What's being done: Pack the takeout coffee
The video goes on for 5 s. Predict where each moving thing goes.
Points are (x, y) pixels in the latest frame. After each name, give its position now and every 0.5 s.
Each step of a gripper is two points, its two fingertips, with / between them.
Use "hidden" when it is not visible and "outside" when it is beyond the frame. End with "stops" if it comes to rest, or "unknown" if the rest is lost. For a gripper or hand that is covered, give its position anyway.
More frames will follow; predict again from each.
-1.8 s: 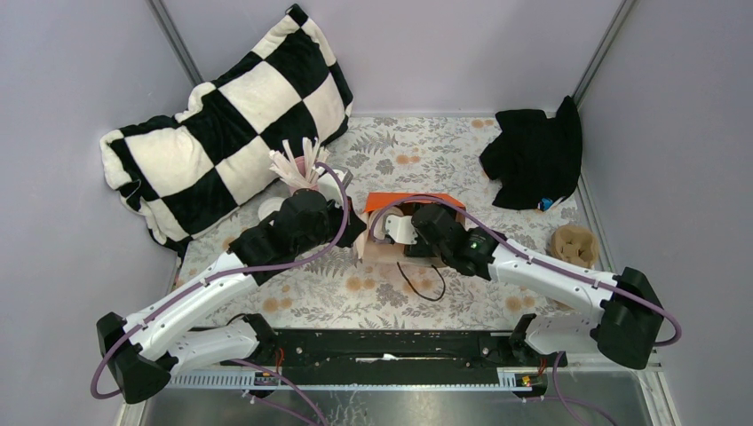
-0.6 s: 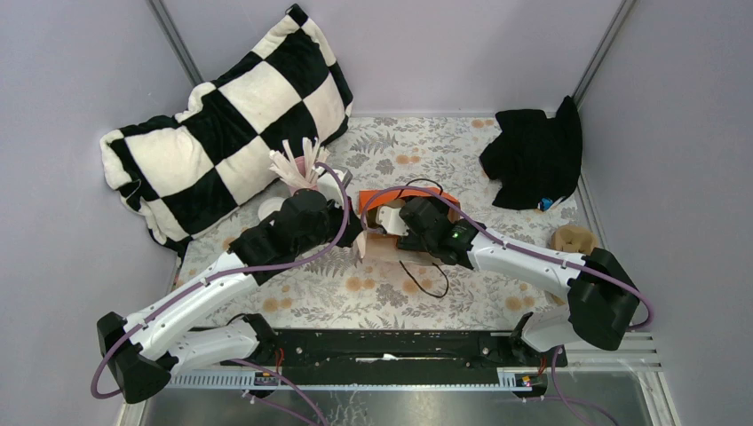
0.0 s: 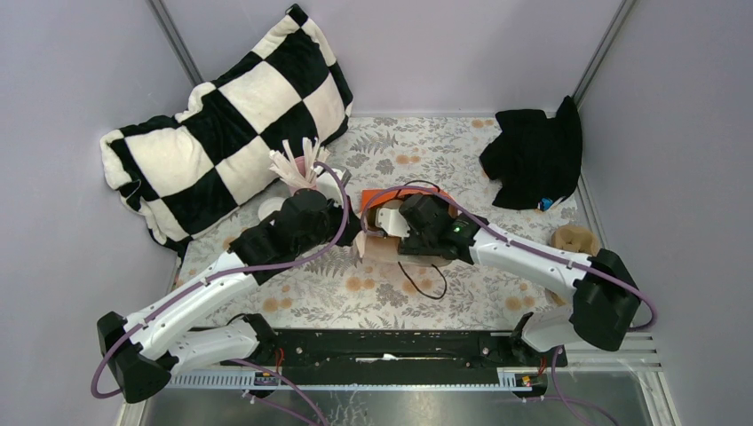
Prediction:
orange paper bag: (407, 226) (409, 225) (410, 223) (418, 219) (415, 219) (409, 213) (405, 207) stops
white-lidded coffee cup: hidden hidden hidden (438, 229) hidden (432, 215) (422, 205) stops
robot's left gripper: (363, 223)/(363, 223) (365, 217)/(365, 217) (368, 215)/(368, 215) (371, 209)/(371, 209) (376, 207)/(376, 207) (368, 197)/(368, 197) (355, 192)/(362, 189) (297, 167)/(325, 159) (286, 164)/(298, 162) (287, 171)/(294, 170) (289, 175)/(295, 174)
robot's right gripper: (430, 235)/(434, 202) (432, 245)/(436, 210) (422, 251)/(432, 213) (404, 240)/(425, 203) (387, 276)/(401, 240) (386, 230)/(415, 202) (441, 178)/(485, 161) (432, 177)/(476, 160) (433, 181)/(476, 163) (431, 184)/(474, 166) (426, 187)/(468, 168)

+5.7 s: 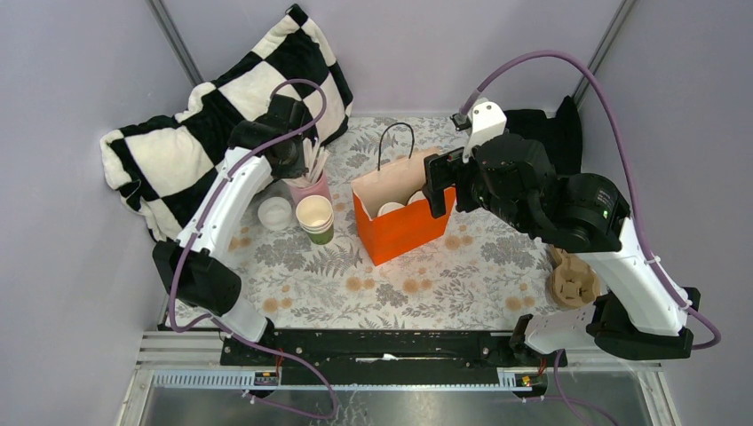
white wrapped straw: (293, 175) (296, 156) (302, 144) (301, 150) (309, 163) (362, 168) (414, 173) (432, 179) hidden hidden hidden
robot's left gripper: (293, 175)/(293, 175) (286, 152)/(286, 152) (246, 146)/(246, 146) (309, 173)/(309, 173) (306, 158)/(306, 158) (342, 148)/(342, 148) (400, 158)/(400, 158) (427, 160)/(427, 160) (432, 164)/(432, 164) (319, 168)/(349, 169) (286, 156)/(312, 152)
robot's right gripper: (424, 186)/(466, 169) (424, 183)/(467, 167) (451, 145)/(499, 138) (461, 143)/(509, 137) (471, 142)/(519, 138) (452, 140)/(500, 133) (477, 138)/(526, 135) (505, 137)/(554, 139) (505, 140)/(554, 142) (490, 143)/(539, 142) (480, 150)/(528, 146)

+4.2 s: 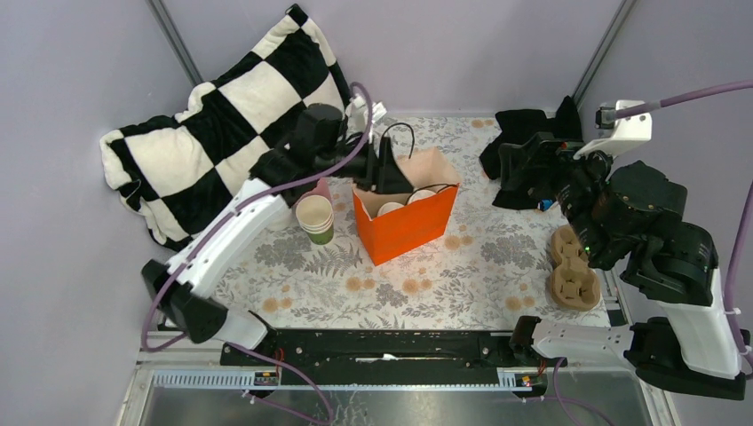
white wrapped straw: hidden (308, 165) (308, 165) (308, 165) (306, 157) (303, 144) (292, 106) (380, 111) (423, 135) (436, 145) (438, 160)
robot's left gripper: (400, 183)/(413, 187) (292, 157)/(326, 152) (293, 155)/(311, 153) (304, 144)/(314, 143) (307, 137)/(307, 137) (292, 108)/(292, 108) (261, 59)/(261, 59) (363, 66)/(363, 66) (420, 93)/(420, 93) (429, 100)/(429, 100) (433, 127)/(433, 127)
robot's right gripper: (499, 143)/(548, 143) (484, 146)/(533, 143) (481, 151)/(529, 148) (482, 150)/(530, 147) (480, 151)/(528, 147) (475, 152)/(523, 145) (478, 146)/(526, 140) (499, 146)/(546, 144) (507, 143)/(554, 142) (520, 142)/(566, 143) (521, 141)/(568, 143)

